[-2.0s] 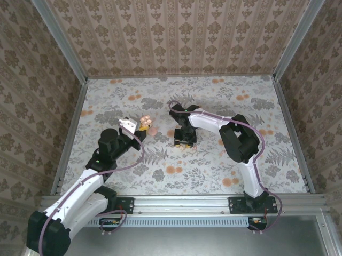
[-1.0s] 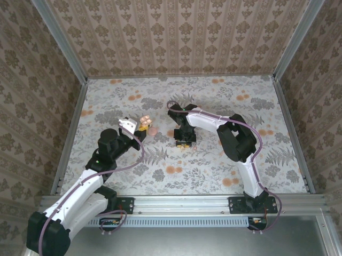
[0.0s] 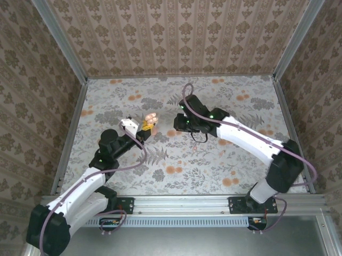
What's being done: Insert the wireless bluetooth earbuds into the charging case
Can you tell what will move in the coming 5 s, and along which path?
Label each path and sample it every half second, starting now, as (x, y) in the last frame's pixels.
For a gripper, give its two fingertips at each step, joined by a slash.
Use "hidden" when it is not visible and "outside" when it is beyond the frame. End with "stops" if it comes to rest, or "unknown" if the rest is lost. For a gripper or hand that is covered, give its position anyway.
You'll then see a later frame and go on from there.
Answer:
beige charging case: (151, 118) (158, 115) (160, 114) (159, 114) (159, 114) (159, 114) (159, 114) (162, 116) (169, 120) (169, 121) (161, 112)
beige earbud: hidden hidden hidden hidden hidden hidden hidden (163, 118) (169, 121) hidden hidden
robot's left gripper: (149, 123)/(151, 125) (158, 120)/(159, 121) (158, 119)/(159, 120) (157, 118)/(159, 120) (158, 119)/(160, 120) (158, 119)/(159, 120) (157, 119)/(159, 120) (160, 121)/(161, 123) (168, 124)/(169, 126) (168, 122)/(169, 124) (157, 113)/(158, 114)
robot's right gripper: (176, 125)/(179, 125) (168, 114)/(170, 113) (161, 112)/(163, 112) (160, 111)/(162, 111) (159, 111)/(161, 111) (160, 114)/(161, 114) (155, 115)/(162, 115) (175, 101)/(183, 102) (168, 109)/(170, 110) (167, 112)/(169, 113) (190, 111)/(196, 113)

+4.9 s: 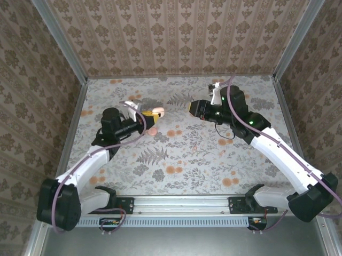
beige charging case: (158, 112) (172, 112) (170, 113) hidden hidden hidden hidden hidden hidden hidden hidden
round pink charging case: (152, 131) (152, 131) (152, 131) hidden hidden hidden hidden hidden hidden (161, 124) (162, 125)
robot's left gripper: (155, 114)/(157, 116) (169, 113)/(171, 113) (165, 114)/(171, 114) (134, 112)/(143, 111) (121, 127)/(130, 125) (122, 126)/(132, 124) (123, 126)/(132, 124) (124, 125)/(132, 123) (136, 118)/(140, 119) (155, 121)/(158, 124) (157, 124)/(160, 126)
robot's right gripper: (189, 107)/(194, 108) (191, 121)/(198, 124) (189, 133)/(197, 135) (159, 136)/(169, 136) (149, 137)/(162, 136) (149, 136)/(161, 135) (149, 133)/(159, 132) (156, 137)/(162, 134) (158, 129)/(164, 123) (161, 130)/(165, 122) (161, 129)/(165, 121)

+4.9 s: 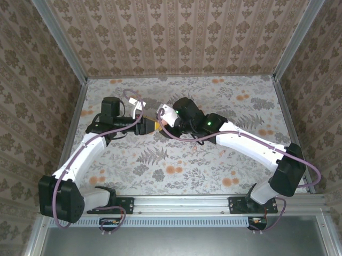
round pink charging case: (162, 125) (163, 125) (161, 122) (158, 117) (159, 118) stops
robot's right gripper: (161, 129)/(165, 122) (161, 129)/(165, 122) (169, 116)/(178, 107) (161, 122)/(168, 116) (166, 109)/(172, 107) (178, 109)/(186, 109) (191, 138)/(200, 142) (191, 146)/(199, 149) (193, 147)/(198, 150) (190, 146)/(193, 146) (188, 139)/(191, 139)

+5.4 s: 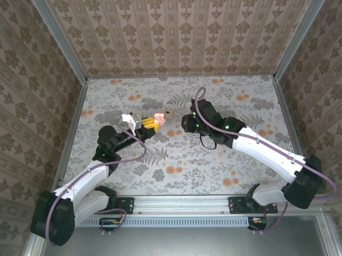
round pink charging case: (159, 119) (163, 117) (164, 114) (164, 114) (164, 115) (164, 115) (164, 113) (164, 112) (164, 114) (165, 115) (166, 117)
robot's left gripper: (157, 121)/(158, 123) (160, 120)/(161, 122) (161, 117)/(162, 119) (162, 117)/(162, 120) (162, 118)/(163, 120) (162, 118)/(163, 120) (162, 116)/(162, 118) (162, 115)/(162, 118) (161, 115)/(162, 117) (164, 117)/(165, 120) (164, 120)/(165, 122)
robot's right gripper: (184, 121)/(187, 121) (177, 113)/(180, 113) (171, 111)/(174, 111) (170, 111)/(173, 110) (169, 112)/(171, 111) (169, 112)/(171, 112) (169, 113)/(171, 112) (167, 113)/(171, 111) (175, 113)/(182, 113) (172, 111)/(178, 112) (168, 117)/(173, 118)

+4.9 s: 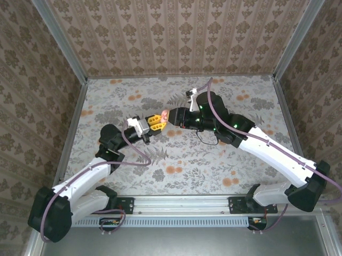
round pink charging case: (166, 116) (166, 118) (166, 119) (168, 122) (170, 123) (170, 123) (170, 123) (171, 125) (172, 126) (171, 124) (171, 121)
pink earbud: (166, 117) (166, 119) (167, 121) (169, 123) (172, 124) (172, 124) (171, 124) (171, 125) (172, 126) (172, 124) (171, 121)
robot's left gripper: (164, 120)/(165, 122) (163, 121)/(164, 123) (164, 123)/(165, 125) (166, 125)/(167, 128) (167, 125)/(167, 128) (167, 125)/(168, 128) (167, 126)/(168, 128) (168, 126)/(168, 129) (170, 128)/(170, 130) (170, 126)/(170, 129) (170, 122)/(170, 124)
robot's right gripper: (168, 116)/(173, 117) (167, 118)/(171, 119) (170, 119)/(173, 119) (176, 116)/(178, 116) (178, 121)/(179, 120) (176, 121)/(177, 119) (173, 121)/(174, 120) (172, 123)/(173, 121) (170, 123)/(171, 121) (172, 122)/(173, 120) (173, 117)/(174, 116)

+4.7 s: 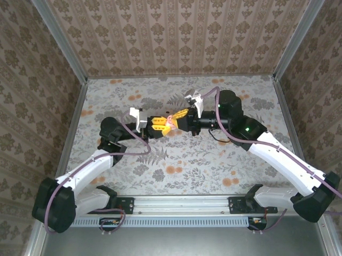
robot's right gripper: (172, 120)/(173, 118) (173, 117)/(174, 115) (172, 120)/(175, 115) (172, 115)/(176, 112) (173, 115)/(179, 111) (174, 118)/(178, 117) (172, 121)/(176, 120) (170, 120)/(174, 119) (169, 122)/(172, 121) (170, 125)/(172, 123) (167, 128)/(174, 121)

